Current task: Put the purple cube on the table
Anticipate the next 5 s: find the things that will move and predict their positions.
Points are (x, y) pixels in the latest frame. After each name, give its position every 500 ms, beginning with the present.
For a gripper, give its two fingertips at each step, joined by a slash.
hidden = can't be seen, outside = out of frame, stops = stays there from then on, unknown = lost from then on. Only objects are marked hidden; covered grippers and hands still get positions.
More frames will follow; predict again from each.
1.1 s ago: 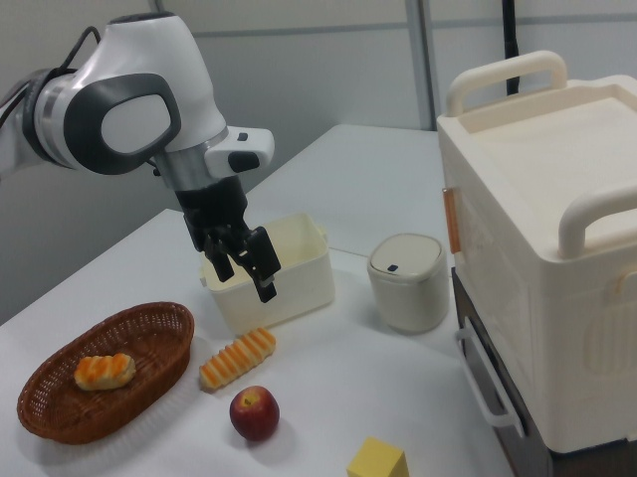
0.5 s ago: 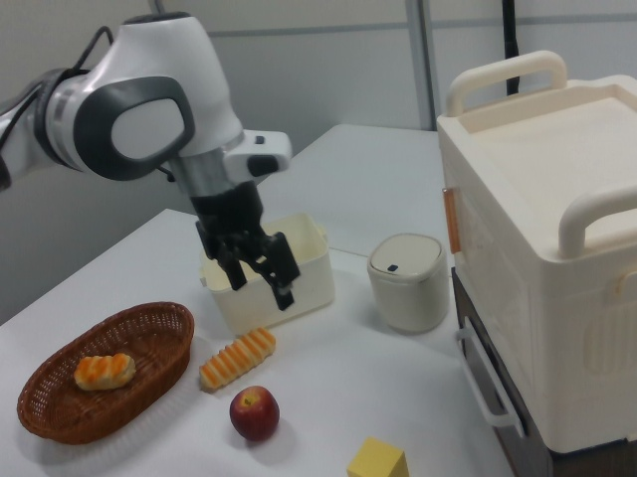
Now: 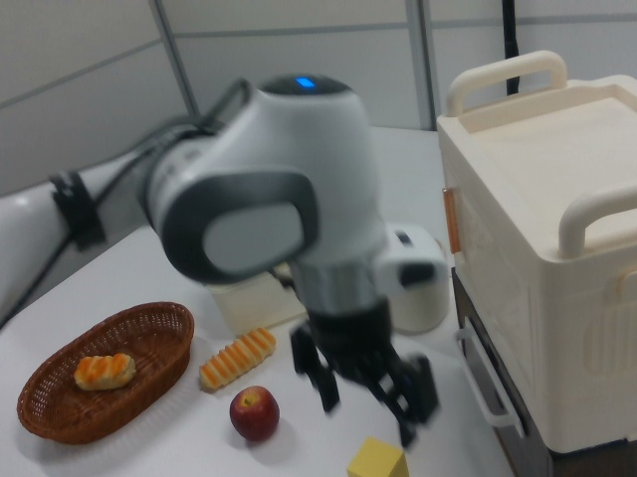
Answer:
gripper: (403, 431)/(333, 402) outside outside outside outside (399, 432)/(354, 421) (394, 422)/(341, 409) outside outside outside outside

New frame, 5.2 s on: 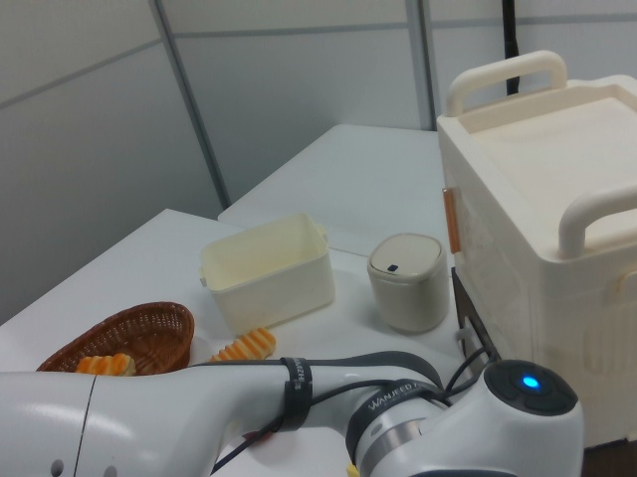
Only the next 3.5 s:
purple cube: hidden hidden hidden hidden hidden (337, 413) (298, 410) (298, 410)
gripper: outside outside outside outside (393, 442)/(364, 423) (355, 402)/(318, 383) (323, 352)/(284, 335) (286, 297)/(249, 282)

